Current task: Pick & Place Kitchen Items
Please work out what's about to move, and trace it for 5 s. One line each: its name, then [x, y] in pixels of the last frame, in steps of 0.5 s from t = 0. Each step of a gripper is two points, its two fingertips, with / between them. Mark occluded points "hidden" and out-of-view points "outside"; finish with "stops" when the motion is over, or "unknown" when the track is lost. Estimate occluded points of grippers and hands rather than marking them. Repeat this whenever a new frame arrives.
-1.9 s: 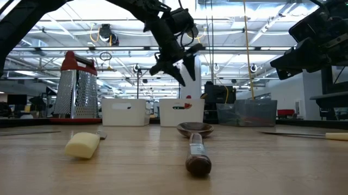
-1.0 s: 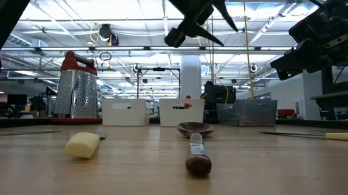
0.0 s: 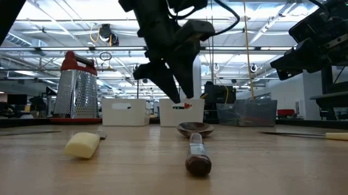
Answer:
wooden spoon: [197, 147] [197, 147] [197, 147] [197, 147] [201, 116] [283, 134] [284, 122] [288, 122] [268, 151] [247, 122] [234, 82]
robot's left gripper: [179, 101]/[191, 96] [188, 104]/[200, 97] [181, 120]/[198, 115] [179, 140]/[194, 138] [184, 147]/[192, 147] [207, 147]/[207, 147] [209, 146]/[209, 146] [216, 142]/[216, 142] [212, 127]/[212, 127] [210, 108]/[210, 108] [208, 87]/[208, 87]

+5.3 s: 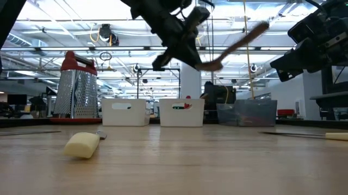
wooden spoon: [232, 49] [211, 25] [196, 32] [191, 63] [194, 84] [191, 92] [189, 95] [191, 98] [192, 102] stops
robot's left gripper: [202, 67]/[202, 67] [189, 40]/[189, 40] [178, 52]/[178, 52] [175, 79]/[175, 79] [180, 94]/[180, 94] [172, 102]/[172, 102] [174, 102]/[174, 102] [173, 104]/[173, 103] [169, 106]/[175, 102] [174, 83]/[181, 76] [176, 29]/[182, 17]

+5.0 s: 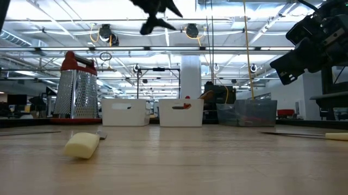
robot's left gripper: [176, 29]/[182, 17] [154, 6]/outside [87, 10]/[106, 0] [34, 37]/[46, 35] outside outside outside outside outside outside outside
robot's right gripper: [271, 66]/[271, 66] [271, 65]/[271, 65] [271, 65]/[271, 65] [271, 65]/[271, 65] [271, 65]/[271, 65] [271, 65]/[271, 65] [269, 68]/[269, 68] [268, 68]/[268, 68] [264, 69]/[264, 69] stops

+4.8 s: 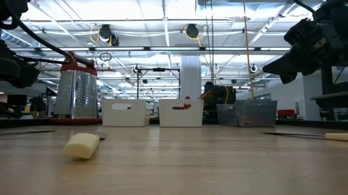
cream-handled knife: [4, 133] [10, 132] [21, 125] [35, 93] [89, 55] [136, 40] [141, 47] [132, 63] [115, 81] [119, 86] [126, 91]
robot's left gripper: outside outside outside [24, 100]/[26, 99] [102, 59]/[103, 56] [144, 35]/[145, 33] [145, 43]/[146, 42] [137, 61]/[139, 61] [115, 81]/[117, 81] [118, 86]/[120, 86] [124, 93]/[126, 93]

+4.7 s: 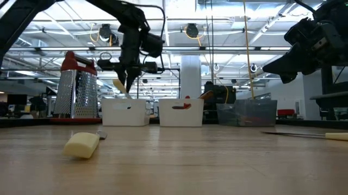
cream-handled knife: [124, 90] [127, 92] [132, 93] [131, 101] [128, 105] stops
robot's left gripper: [122, 91]/[124, 91] [123, 93]/[127, 93] [132, 95]/[137, 95] [128, 96]/[133, 96] [124, 95]/[136, 94] [139, 69]/[150, 65] [159, 37]/[170, 28] [156, 7]/outside outside [99, 12]/[138, 5] [76, 51]/[120, 47]

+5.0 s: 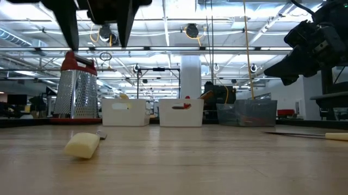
cream-handled knife: [86, 144] [86, 144] [83, 143] [73, 143] [71, 142] [86, 139] [114, 109] [138, 51] [146, 33] [139, 55] [132, 62]
robot's left gripper: [76, 45]/[120, 41] [68, 103]/[107, 103] [70, 125]/[104, 127] [63, 168]/[91, 167] [84, 164]/[90, 164] [97, 139]/[102, 139] [118, 113]/[123, 112] [144, 51]/[147, 49] [147, 37]/[150, 35] [141, 57]/[143, 56] [132, 63]/[134, 63]

